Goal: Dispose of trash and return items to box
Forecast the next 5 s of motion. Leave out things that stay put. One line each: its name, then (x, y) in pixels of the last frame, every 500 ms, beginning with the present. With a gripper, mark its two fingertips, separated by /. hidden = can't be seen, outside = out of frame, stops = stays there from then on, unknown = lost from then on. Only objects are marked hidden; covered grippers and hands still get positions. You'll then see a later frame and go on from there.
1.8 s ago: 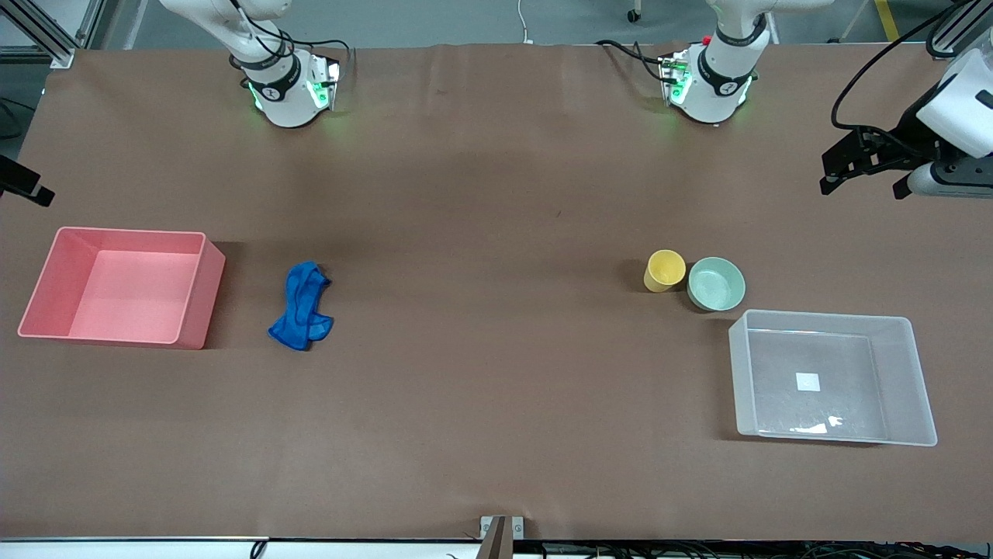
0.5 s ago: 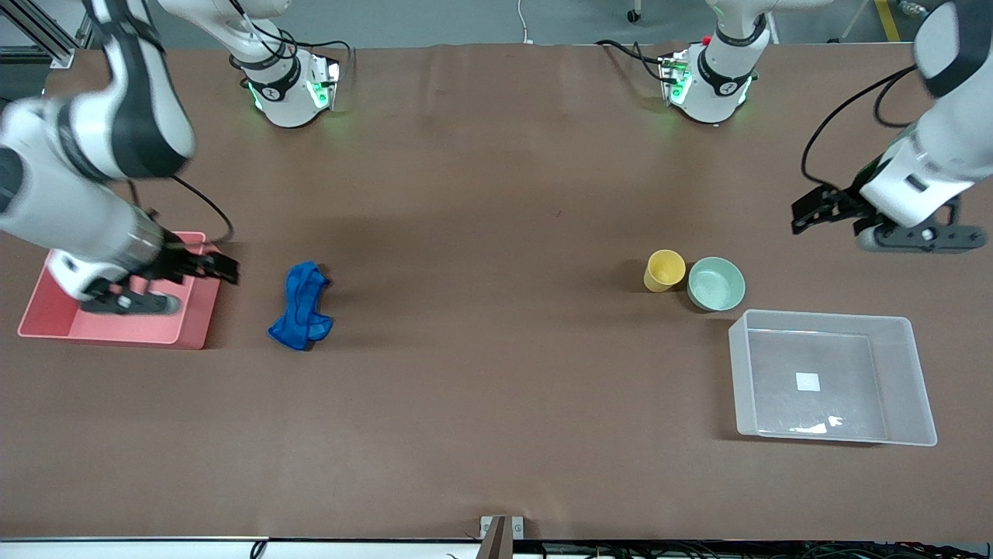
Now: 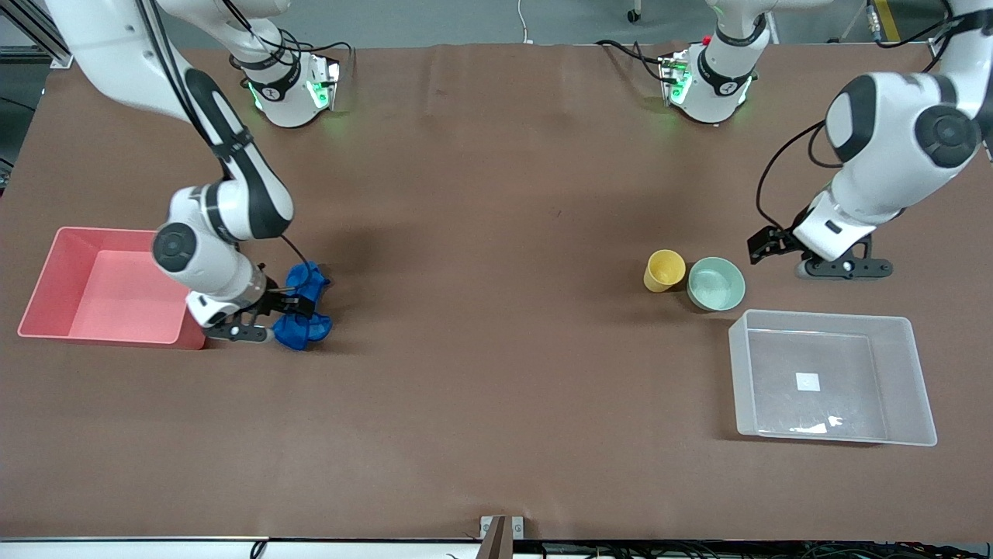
blue cloth: (303, 307) (303, 307) (303, 306) (286, 302) (163, 265) (109, 268) (148, 280) (160, 284) stops
green bowl: (715, 284) (715, 284) (715, 284) (717, 281) (761, 261) (810, 330) (816, 362) (803, 367) (791, 370) stops
robot's left gripper: (754, 260)/(802, 261) (725, 278)/(765, 278) (720, 280)/(750, 279) (737, 282)/(740, 281) (784, 259)/(786, 259) (838, 328)/(839, 328) (842, 359)/(843, 359) (815, 367)/(818, 367) (821, 376)/(856, 373) (796, 306)/(851, 310) (726, 253)/(777, 257)
robot's right gripper: (272, 310)/(311, 314) (281, 308)/(319, 311) (292, 307)/(311, 309) (284, 301)/(290, 302) (154, 265)/(162, 266) (95, 266)/(102, 266) (144, 278)/(150, 278) (131, 280)/(162, 280) (55, 257)/(108, 266) outside/(15, 177) outside/(30, 185)

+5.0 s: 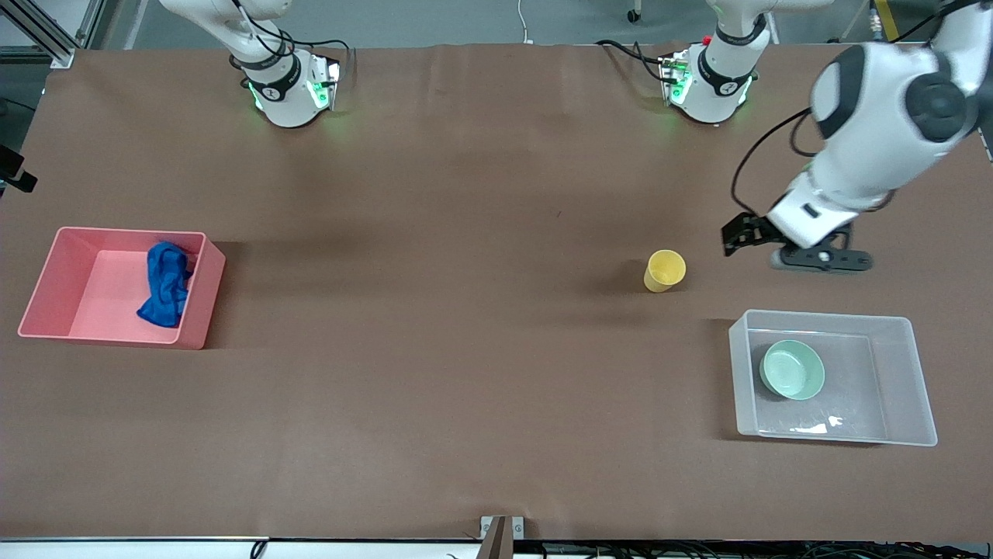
yellow cup: (664, 270) (664, 270) (664, 270) (686, 285) (726, 309) (791, 344) (808, 360) stops
robot's left gripper: (728, 252)/(779, 257) (682, 269)/(724, 273) (664, 275)/(690, 278) (676, 284)/(677, 284) (741, 313)/(743, 313) (825, 360)/(827, 360) (821, 363)/(824, 363) (828, 372)/(855, 374) (854, 341)/(911, 347) (837, 231)/(905, 236) (864, 175)/(937, 179)

